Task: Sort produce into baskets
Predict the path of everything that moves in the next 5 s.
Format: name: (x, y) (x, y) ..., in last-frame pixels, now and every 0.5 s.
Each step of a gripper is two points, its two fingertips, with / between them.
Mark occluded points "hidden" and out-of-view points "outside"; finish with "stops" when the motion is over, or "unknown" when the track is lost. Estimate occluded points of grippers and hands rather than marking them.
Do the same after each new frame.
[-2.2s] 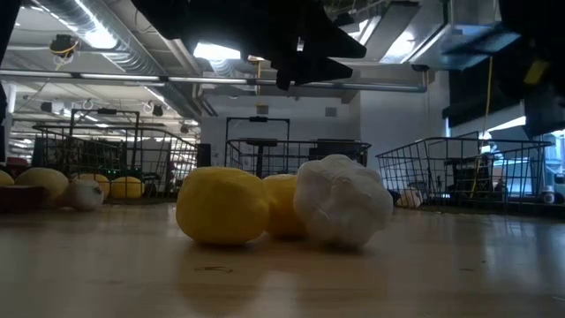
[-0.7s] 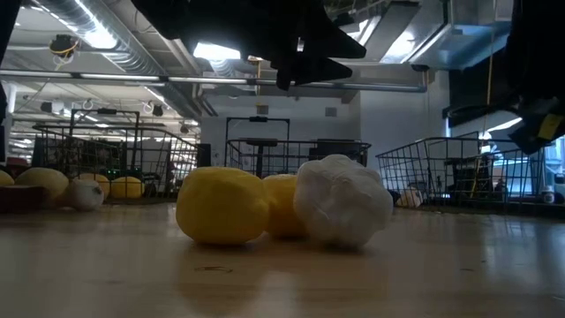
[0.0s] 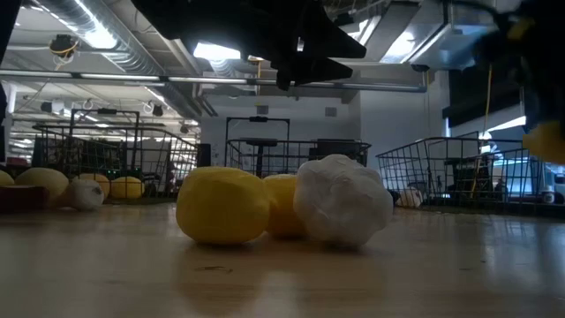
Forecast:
yellow lemon: (553, 141) (488, 79) (430, 43) (401, 25) (378, 38) (359, 46) (356, 44) (352, 46) (334, 59) (274, 66) (202, 86)
robot's left gripper: (352, 72)/(364, 54) (353, 70)/(365, 51) (358, 48)/(370, 23) (361, 36)/(373, 7) (359, 40)/(372, 9) (353, 50)/(368, 22) (353, 48)/(367, 25) (353, 50)/(365, 29) (339, 58)/(350, 40) (273, 61)/(284, 54) (199, 82)/(211, 81)
robot's right gripper: outside/(556, 137) (488, 74)/(481, 79) (431, 37)/(425, 42) (403, 21)/(396, 23) (379, 41)/(375, 37) (358, 43)/(356, 38) (354, 38)/(353, 34) (353, 37)/(351, 31) (399, 40)/(391, 39) (418, 90)/(411, 85) (415, 109)/(408, 107)

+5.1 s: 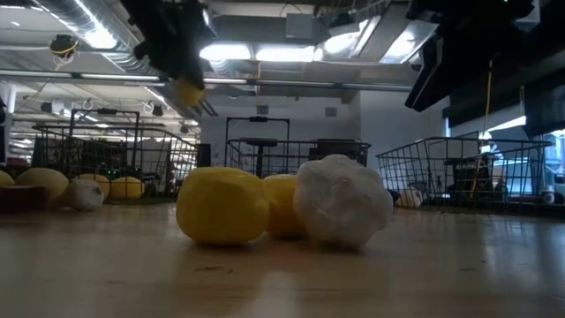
yellow lemon: (188, 90) (165, 106) (148, 124) (139, 148) (131, 149) (130, 153) (122, 178) (112, 184) (102, 185) hidden hidden
robot's left gripper: (189, 90)/(201, 91) (156, 106)/(170, 111) (153, 126)/(164, 133) (141, 147)/(149, 155) (132, 146)/(140, 155) (134, 153)/(139, 161) (124, 178)/(129, 186) (126, 181)/(133, 191) (141, 149)/(149, 157) (170, 112)/(178, 112) (199, 87)/(203, 77)

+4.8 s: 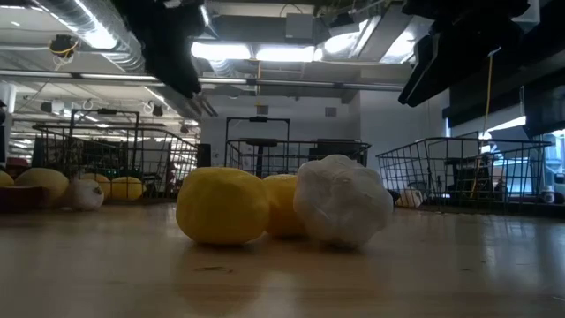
white garlic bulb: (85, 194) (85, 194) (85, 194) (85, 194) (85, 194) (85, 194) (89, 193) (152, 136) (233, 63) (272, 12) (307, 2)
robot's left gripper: (193, 98)/(199, 91) (186, 91)/(185, 79) (143, 127)/(139, 120) (118, 154)/(112, 153) (94, 170)/(82, 176) (84, 190)/(66, 202) (86, 197)/(78, 202) (150, 141)/(147, 140) (245, 66)/(244, 57) (282, 8)/outside (313, 6)/outside
robot's right gripper: (409, 105)/(401, 103) (409, 105)/(401, 103) (407, 103)/(398, 101) (405, 101)/(396, 99) (403, 100)/(395, 98) (404, 101)/(396, 99) (402, 99)/(393, 97) (400, 96)/(392, 95) (398, 95)/(390, 93) (376, 76)/(370, 71) (345, 56)/(343, 56)

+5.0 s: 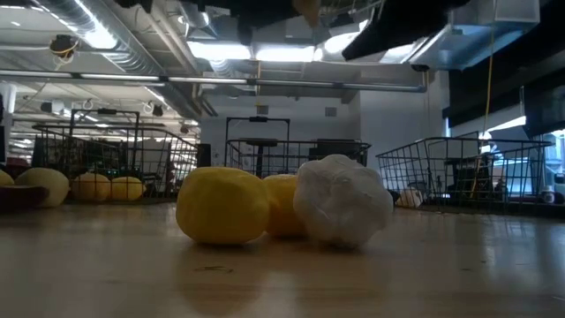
white garlic bulb: (307, 2) (329, 6) (331, 7) (340, 5) (365, 9) (400, 46) (414, 96) (428, 146) (436, 182) (439, 193) (440, 199)
robot's left gripper: (313, 6)/outside (335, 14)/(340, 0) (337, 17)/(343, 3) (336, 28)/(344, 5) (328, 76)/(339, 57) stops
robot's right gripper: (345, 56)/(343, 56) (334, 30)/(332, 36) (333, 31)/(332, 32) (333, 34)/(333, 34) (366, 29)/(366, 28) (400, 78)/(401, 78) (421, 128)/(422, 128) (437, 172)/(438, 172) (442, 193)/(443, 193) (446, 203)/(447, 202) (447, 202)/(451, 201)

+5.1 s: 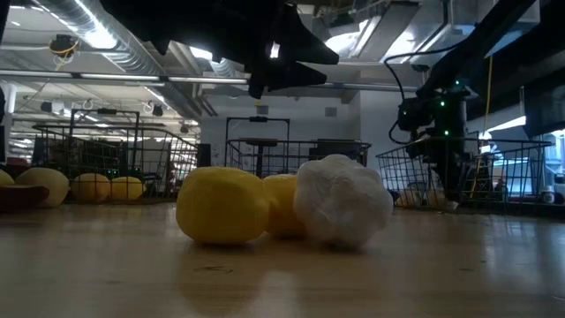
robot's right gripper: (449, 198)/(453, 197) (448, 169)/(452, 169) (456, 146)/(461, 147) (457, 136)/(458, 137) (482, 129)/(481, 131) (512, 116)/(511, 119) (546, 105)/(541, 111) outside outside outside outside

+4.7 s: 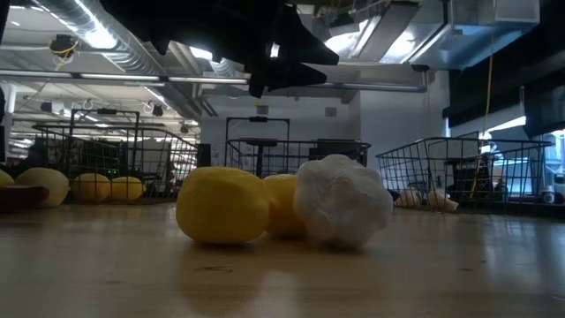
robot's right gripper: outside outside outside outside outside outside outside outside outside (544, 112)/(543, 112) (476, 108)/(475, 108)

